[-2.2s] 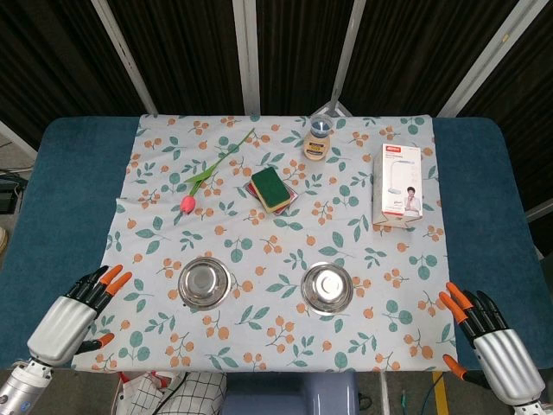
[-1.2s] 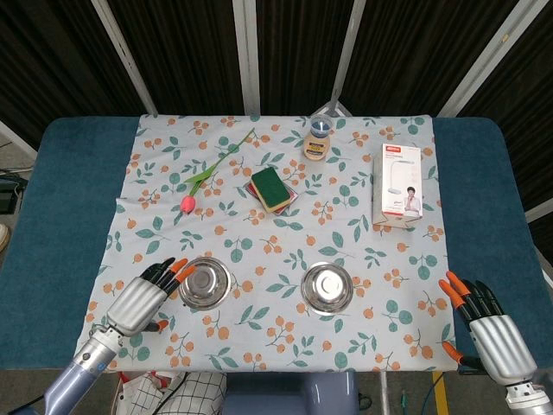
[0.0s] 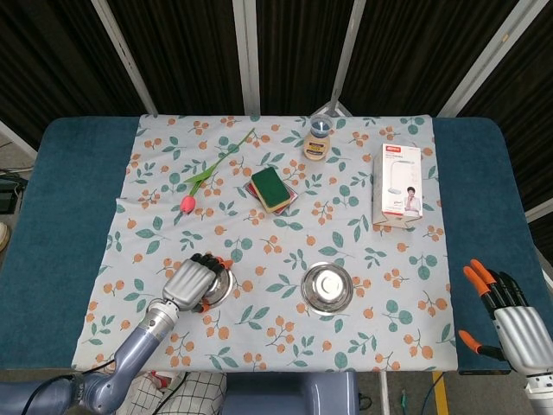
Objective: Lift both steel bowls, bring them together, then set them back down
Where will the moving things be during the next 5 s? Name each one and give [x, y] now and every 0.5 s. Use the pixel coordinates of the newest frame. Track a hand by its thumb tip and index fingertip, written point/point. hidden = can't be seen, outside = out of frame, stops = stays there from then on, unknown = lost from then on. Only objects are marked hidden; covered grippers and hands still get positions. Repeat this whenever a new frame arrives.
steel bowl: [206, 283] [208, 280] [205, 262] [195, 235] [190, 226] [188, 224] [186, 223] [188, 224] [202, 230] [232, 241] [264, 253]
steel bowl: [327, 288] [327, 288] [327, 288] [327, 288] [327, 288] [327, 289] [328, 292] [327, 292] [321, 277] [319, 253] [312, 250]
left robot hand: [207, 308]/[232, 262] [210, 305]/[230, 264] [207, 289]/[227, 247] [199, 264]/[214, 220] [194, 255]/[209, 210] [192, 252]/[206, 207] [191, 251]/[205, 207] [193, 252]/[206, 208] [207, 260]/[220, 213] [236, 274]/[249, 225] [265, 286]/[282, 240]
right robot hand: [460, 331]/[464, 268] [459, 328]/[464, 265] [435, 324]/[433, 264] [384, 322]/[370, 266] [340, 316]/[319, 266] [336, 316]/[313, 265] [335, 315]/[316, 269] [334, 315]/[316, 268] [327, 303]/[316, 249] [319, 277]/[323, 228] [312, 269]/[319, 231]

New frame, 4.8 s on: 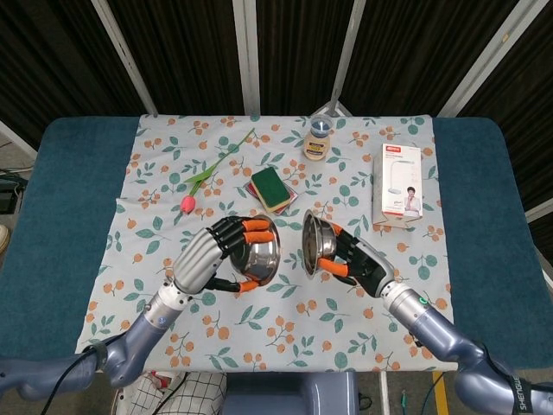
steel bowl: [257, 251] [275, 257] [279, 261] [271, 259] [281, 261] [286, 267] [276, 265] [246, 262] [212, 276] [202, 282] [204, 280]
steel bowl: [319, 244] [305, 258] [310, 254] [313, 252] [305, 260] [309, 256] [325, 243] [339, 248] [347, 268] [334, 289] [321, 297]
left robot hand: [257, 284]/[273, 236] [276, 291]/[293, 245] [279, 295]/[298, 251] [271, 294]/[291, 250] [282, 292]/[299, 248] [283, 300]/[304, 258] [273, 299]/[293, 254] [244, 293]/[266, 250] [214, 303]/[237, 263] [203, 307]/[234, 254] [207, 310]/[238, 257]
right robot hand: [319, 262]/[327, 224] [305, 278]/[311, 238] [307, 276]/[316, 238] [312, 272]/[321, 236] [302, 283]/[310, 243] [307, 278]/[314, 239] [324, 263]/[335, 226] [340, 273]/[338, 220] [358, 293]/[334, 253] [340, 310]/[316, 282] [342, 322]/[309, 283]

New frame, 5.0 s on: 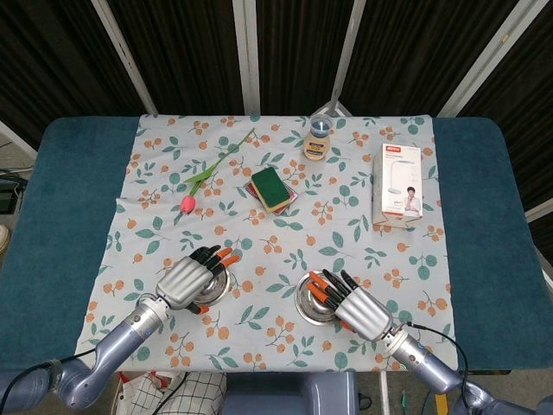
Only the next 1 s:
left robot hand: [207, 310]/[239, 257] [201, 315]/[232, 259] [143, 319]/[160, 256]
right robot hand: [341, 322]/[308, 284] [349, 310]/[324, 263] [429, 310]/[429, 253]

